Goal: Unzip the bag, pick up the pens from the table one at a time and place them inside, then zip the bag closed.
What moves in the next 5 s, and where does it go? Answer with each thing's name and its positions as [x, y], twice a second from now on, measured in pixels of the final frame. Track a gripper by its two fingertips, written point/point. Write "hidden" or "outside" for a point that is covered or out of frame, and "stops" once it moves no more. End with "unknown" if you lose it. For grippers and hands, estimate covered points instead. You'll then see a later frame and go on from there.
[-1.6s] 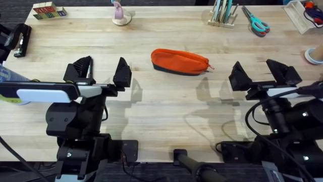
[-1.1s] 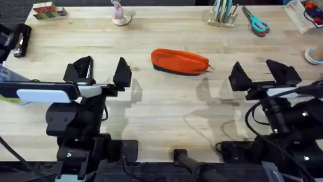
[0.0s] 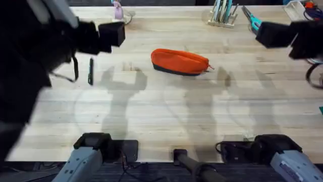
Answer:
robot's left gripper: [79, 17]/[114, 23] outside/[134, 15] outside/[144, 32] outside/[144, 33] [143, 14]/[153, 41] [152, 32]/[157, 52] [155, 42]/[160, 58] [158, 46]/[162, 61] [162, 53]/[162, 53] stops
robot's right gripper: [265, 24]/[304, 22] [256, 12]/[290, 10] [253, 14]/[285, 12] [251, 16]/[283, 15] [251, 16]/[283, 15] [251, 17]/[283, 15] [251, 17]/[283, 15] [251, 17]/[283, 15] [251, 17]/[283, 15] [250, 26]/[281, 24] [247, 37]/[275, 37]

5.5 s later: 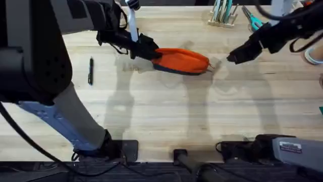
robot's right gripper: [229, 56]/[245, 43] [235, 66]/[250, 49] [260, 62]/[281, 40] [248, 65]/[264, 48] [236, 74]/[248, 54] [235, 74]/[247, 54] [235, 74]/[247, 53] [226, 77]/[235, 56] [210, 76]/[215, 57] [205, 68]/[209, 54] [206, 61]/[206, 61]

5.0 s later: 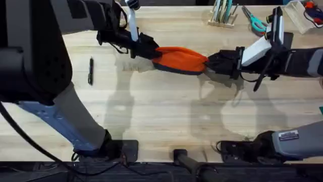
robot's right gripper: [206, 61]/[206, 61] [213, 57]/[213, 57] [217, 53]/[217, 53] [218, 53]/[218, 53] [212, 51]/[212, 51] [194, 49]/[194, 49] [186, 44]/[186, 44] [172, 44]/[172, 44] [157, 48]/[157, 48] [155, 51]/[159, 26] [157, 46]/[161, 18]

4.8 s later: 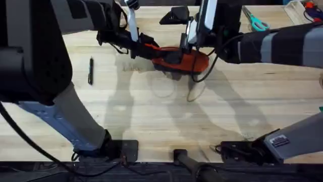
robot's left gripper: [162, 53]/[162, 53] [162, 52]/[162, 52] [161, 46]/[164, 58] [161, 45]/[164, 60] [158, 40]/[162, 55] [133, 24]/[147, 40] [118, 17]/[141, 26] stops
robot's right gripper: [156, 50]/[160, 24] [167, 38]/[173, 10] [178, 44]/[184, 24] [178, 45]/[184, 26] [179, 34]/[187, 19] [180, 27]/[190, 20] [190, 36]/[202, 20] [190, 52]/[196, 27] [194, 49]/[197, 31] [196, 41]/[196, 41] [194, 45]/[194, 45]

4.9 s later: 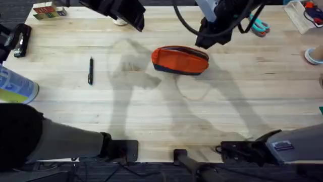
robot's left gripper: [118, 17]/[141, 26] [118, 17]/[141, 26] [118, 17]/[141, 26] [118, 17]/[141, 26] [118, 17]/[141, 26] [118, 18]/[141, 25] [88, 18]/[118, 20] [49, 21]/[83, 16] [47, 19]/[81, 14] [64, 32]/[92, 29] [70, 55]/[93, 48]
robot's right gripper: [196, 43]/[196, 43] [188, 53]/[188, 53] [185, 54]/[185, 54] [182, 65]/[187, 46] [182, 65]/[187, 46] [183, 65]/[188, 47] [191, 50]/[200, 28] [193, 49]/[203, 27] stops

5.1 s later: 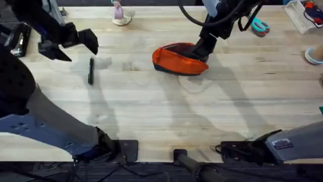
black pen: [91, 71] [91, 71] [91, 71] [92, 71] [98, 64] [115, 47] [133, 30] [156, 33] [180, 35] [189, 40] [195, 45]
robot's left gripper: [72, 58]/[94, 52] [83, 69]/[103, 64] [85, 69]/[100, 65] [92, 68]/[93, 68] [93, 68]/[93, 68] [100, 48]/[100, 48] [135, 27]/[135, 27] [157, 24]/[157, 24] [183, 33]/[183, 33] [197, 45]/[197, 45] [197, 45]/[197, 45]
robot's right gripper: [193, 50]/[203, 27] [196, 49]/[206, 27] [197, 51]/[207, 28] [199, 52]/[209, 29] [208, 45]/[221, 17] [210, 45]/[225, 17] [225, 42]/[248, 13] [260, 39]/[300, 13] [264, 42]/[304, 16] [259, 42]/[298, 17] [258, 42]/[296, 17]

